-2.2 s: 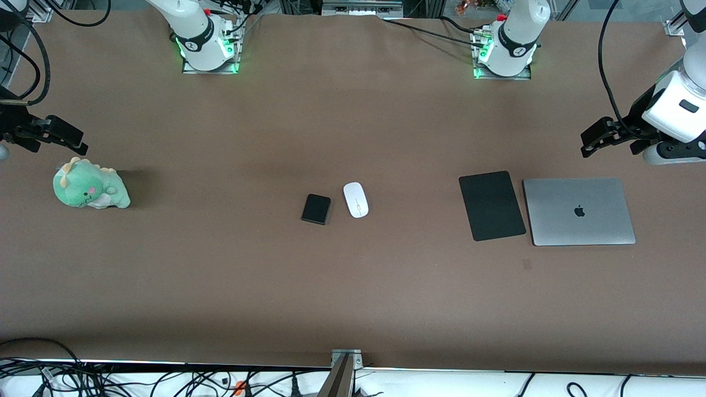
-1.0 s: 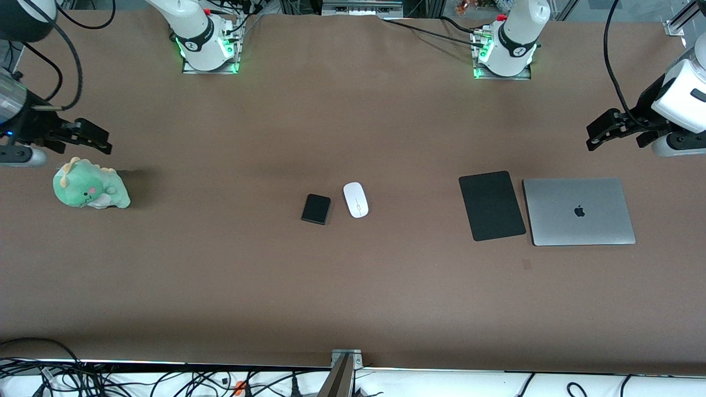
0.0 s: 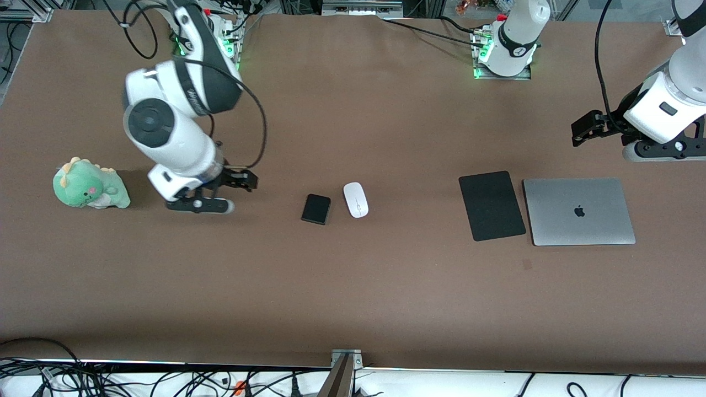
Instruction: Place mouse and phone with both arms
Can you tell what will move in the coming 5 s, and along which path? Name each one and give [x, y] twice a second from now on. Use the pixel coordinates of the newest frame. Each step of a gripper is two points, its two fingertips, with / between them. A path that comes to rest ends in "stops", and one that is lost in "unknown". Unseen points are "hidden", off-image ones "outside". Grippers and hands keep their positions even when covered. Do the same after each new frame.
black phone: [317, 208] [317, 208] [317, 208] [317, 208] [317, 208] [317, 208] [317, 208] [317, 208] [314, 210] [304, 214] [295, 218]
robot's left gripper: [575, 142]/[621, 141] [573, 143]/[618, 142] [572, 143]/[617, 142] [570, 143]/[614, 142] [567, 144]/[610, 143] [551, 151]/[591, 151] [545, 153]/[585, 154] [543, 154]/[583, 155] [526, 159]/[564, 161] [489, 175]/[525, 176] [457, 189]/[491, 187]
robot's right gripper: [211, 186]/[247, 189] [266, 205]/[298, 207] [293, 212]/[322, 216] [302, 214]/[329, 220] [304, 213]/[331, 219] [300, 206]/[327, 212] [301, 203]/[328, 208] [300, 207]/[327, 212] [301, 207]/[327, 212] [303, 209]/[326, 212] [284, 217]/[308, 219]

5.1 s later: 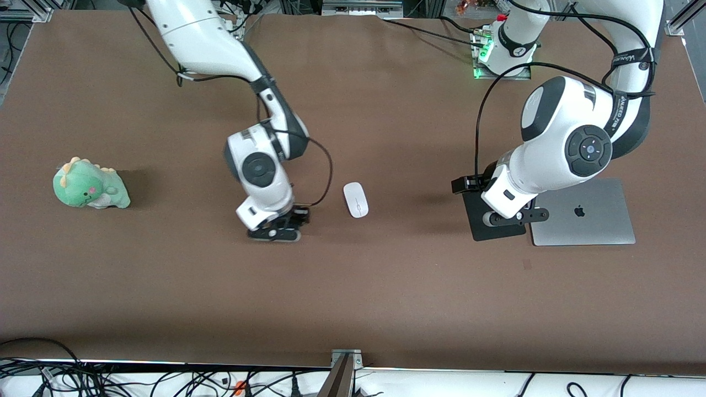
black phone: [293, 218] [228, 228] [187, 218] [162, 206] stops
white computer mouse: [355, 200] [355, 200] [355, 200] [355, 200] [355, 200] [355, 200] hidden hidden hidden [489, 196] [495, 195]
robot's left gripper: [456, 189]/[490, 187] [418, 194]/[450, 188] [363, 186]/[392, 177] [344, 191]/[371, 183] [340, 199]/[367, 192] [341, 201]/[364, 195] [349, 210]/[367, 206] [386, 220]/[406, 216] [436, 203]/[455, 201] [480, 196]/[498, 194] [485, 195]/[503, 193]
robot's right gripper: [275, 221]/[299, 223] [210, 235]/[237, 234] [164, 223]/[190, 223] [142, 205]/[166, 206] [144, 207]/[167, 209] [144, 209]/[169, 211] [144, 209]/[171, 210] [127, 204]/[157, 205] [97, 176]/[130, 174] [66, 148]/[103, 147] [65, 134]/[105, 135]

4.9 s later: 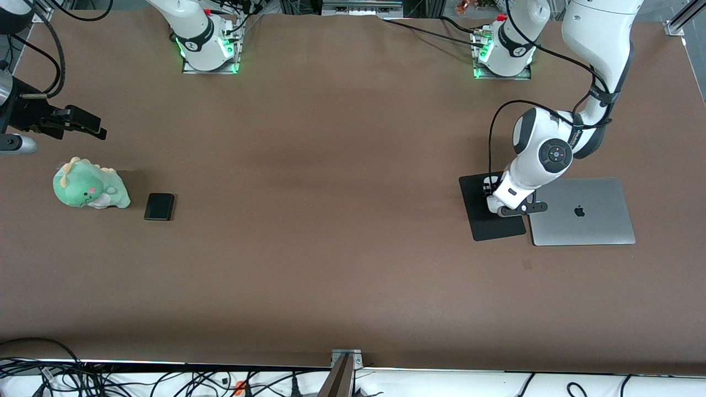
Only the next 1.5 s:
robot's left gripper: [485, 195]/[502, 193] [491, 199]/[516, 197] [496, 204]/[525, 202] [521, 180]/[556, 178]
robot's right gripper: [64, 136]/[103, 136] [52, 121]/[94, 124] [47, 119]/[89, 121] [46, 119]/[88, 122]

